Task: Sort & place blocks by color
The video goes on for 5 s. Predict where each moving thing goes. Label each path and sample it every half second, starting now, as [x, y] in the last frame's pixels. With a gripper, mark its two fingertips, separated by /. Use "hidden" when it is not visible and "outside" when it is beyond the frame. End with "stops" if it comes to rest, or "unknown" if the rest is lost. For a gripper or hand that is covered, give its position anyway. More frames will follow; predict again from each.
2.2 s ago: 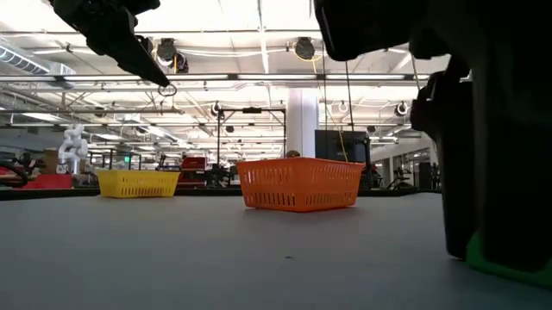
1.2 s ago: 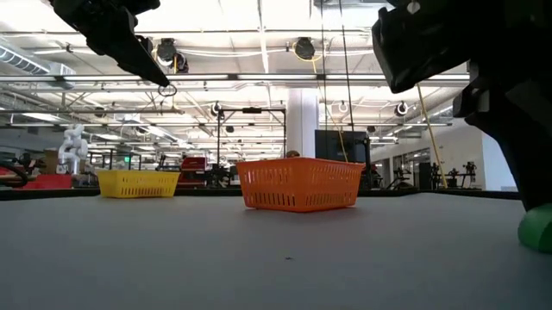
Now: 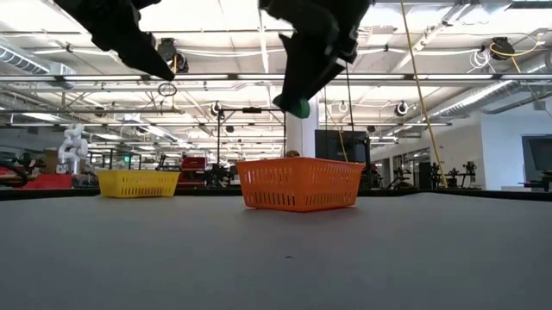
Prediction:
green block: [292, 105] [299, 122] [306, 138] hidden hidden hidden hidden hidden hidden hidden hidden
robot's left gripper: [174, 79]/[167, 68] [175, 78]/[167, 68] [175, 78]/[167, 68] [180, 73]/[174, 62] [185, 71]/[178, 60] [165, 44]/[153, 23] [133, 46]/[133, 45] [133, 61]/[133, 61] [129, 83]/[128, 82] [128, 66]/[128, 66] [129, 68]/[128, 67]
robot's right gripper: [288, 108]/[295, 108] [304, 133]/[311, 131] [300, 146]/[307, 143] [291, 148]/[308, 142] [299, 135]/[310, 129] [326, 69]/[331, 76] [388, 71]/[388, 72] [403, 73]/[403, 73] [416, 88]/[416, 88] [429, 74]/[429, 74] [432, 83]/[432, 83]

